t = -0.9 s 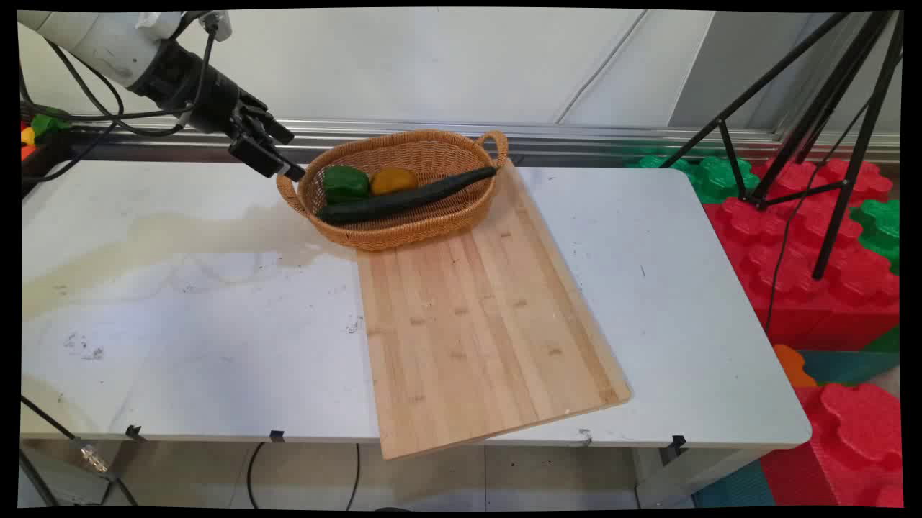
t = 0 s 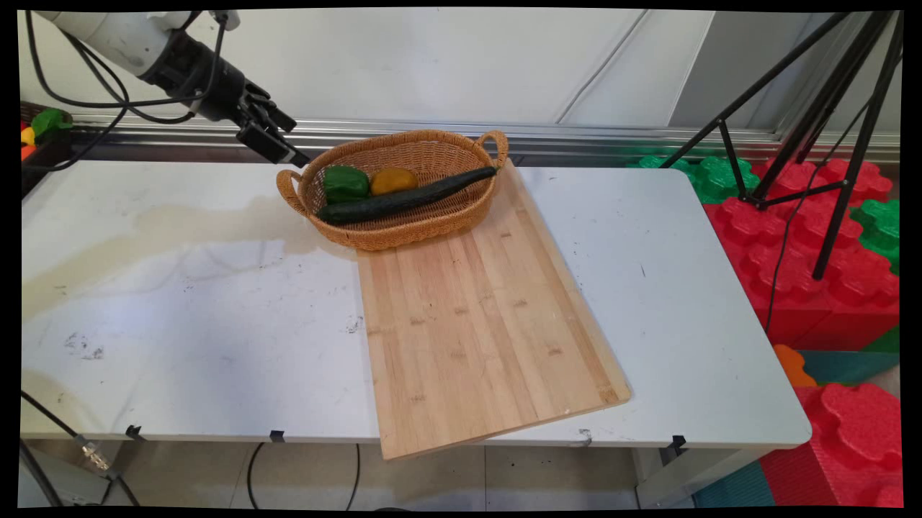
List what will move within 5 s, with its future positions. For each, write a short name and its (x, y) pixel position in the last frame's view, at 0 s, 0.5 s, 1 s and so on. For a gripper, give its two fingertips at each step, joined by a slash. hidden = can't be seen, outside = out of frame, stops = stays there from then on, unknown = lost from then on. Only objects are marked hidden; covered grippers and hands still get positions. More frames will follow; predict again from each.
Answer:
long dark green cucumber: (405, 199) (405, 199) (405, 199) (405, 199) (405, 199) (405, 199) (405, 199) (405, 199) (405, 197) (409, 183) (411, 166)
black robot gripper: (307, 161)/(294, 125) (316, 157)/(306, 122) (354, 164)/(346, 131) (394, 177)/(387, 143) (422, 189)/(418, 155) (431, 193)/(431, 163) (439, 200)/(438, 170) (445, 200)/(440, 178) (447, 197)/(441, 178) (451, 179)/(444, 162) (452, 159)/(445, 143)

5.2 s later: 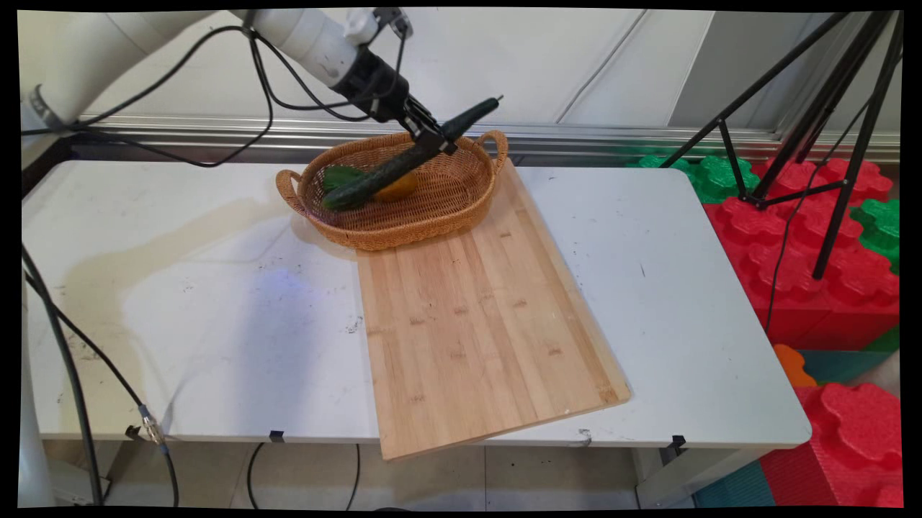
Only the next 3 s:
long dark green cucumber: (409, 158) (398, 145) (386, 147) (387, 183) (397, 233) (414, 261) (434, 273)
black robot gripper: (451, 150)/(444, 134) (440, 134)/(433, 118) (434, 134)/(426, 117) (437, 172)/(432, 152) (450, 223)/(446, 204) (464, 255)/(460, 237) (481, 270)/(475, 253)

